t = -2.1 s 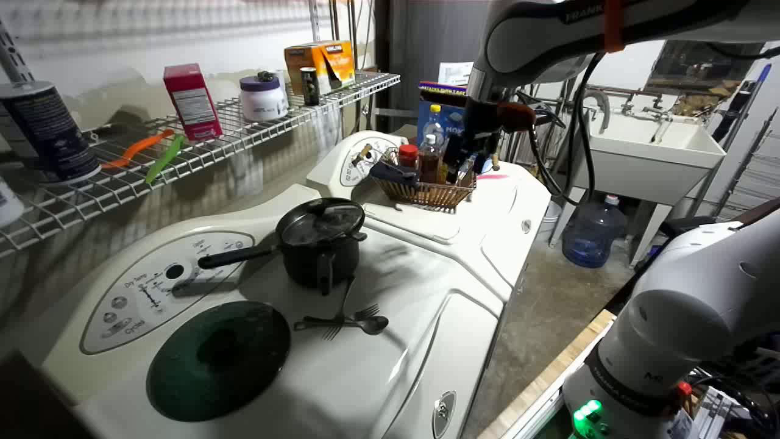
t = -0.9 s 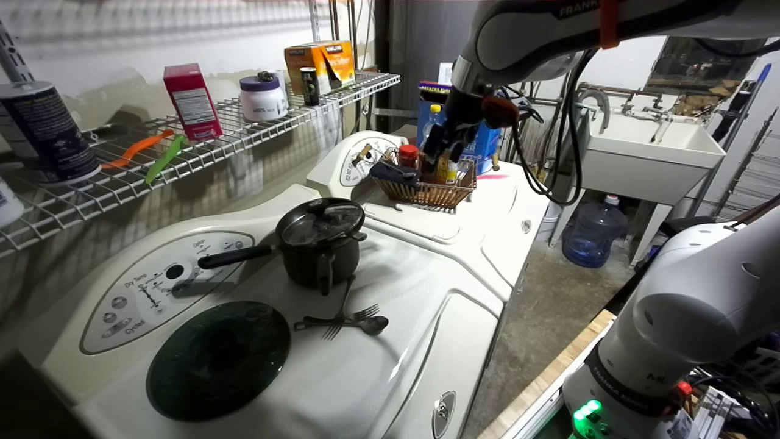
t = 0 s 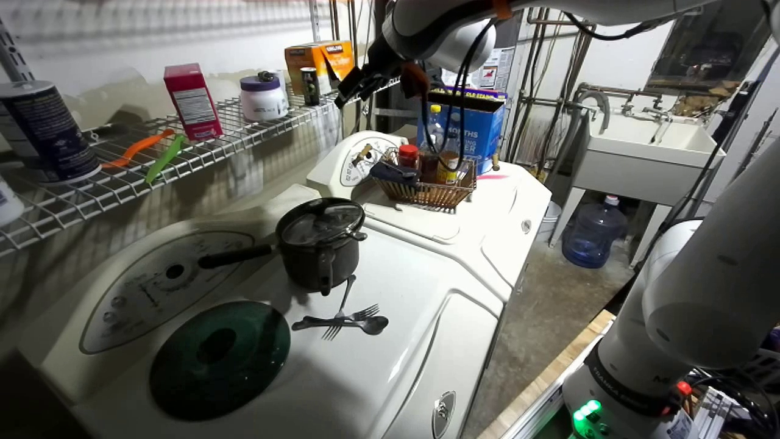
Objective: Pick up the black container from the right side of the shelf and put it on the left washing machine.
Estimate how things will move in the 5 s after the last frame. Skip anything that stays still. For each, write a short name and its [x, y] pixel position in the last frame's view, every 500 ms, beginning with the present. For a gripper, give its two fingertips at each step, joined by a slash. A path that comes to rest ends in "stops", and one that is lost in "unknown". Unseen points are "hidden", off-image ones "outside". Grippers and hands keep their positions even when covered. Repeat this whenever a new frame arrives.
small black cylindrical container: [310, 85] [310, 85] [310, 85] [310, 85] [311, 83] [312, 67] [322, 30] hidden hidden hidden hidden
gripper: [361, 97]/[338, 104] [333, 80]/[310, 86] [325, 71]/[302, 76] [318, 77]/[300, 81] [313, 81]/[302, 83] [314, 62]/[303, 63] [323, 26]/[313, 25] outside outside outside outside

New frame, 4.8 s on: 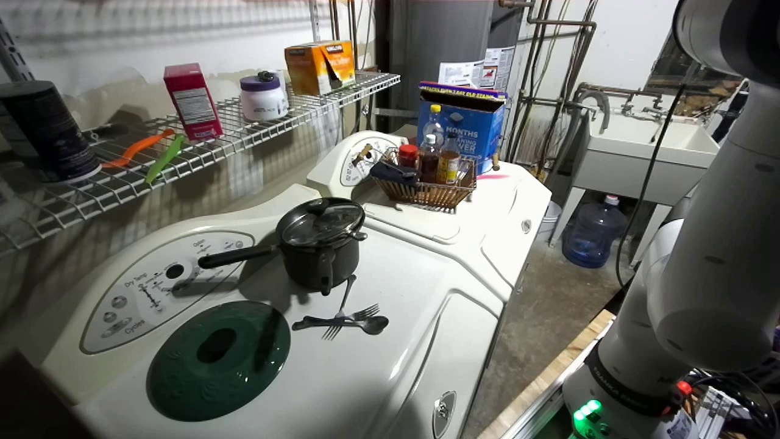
small black cylindrical container: hidden hidden [330, 59] [352, 119] [376, 176] [384, 198] [390, 215] [406, 234] [405, 256] [398, 260] [396, 261]
gripper: outside outside [324, 45]/[314, 45] [353, 116]/[346, 117] [378, 172]/[372, 175] [381, 183]/[376, 187] [387, 211]/[387, 216] [402, 231]/[407, 237] [399, 252]/[407, 259] [392, 253]/[399, 262] [390, 240]/[403, 258]

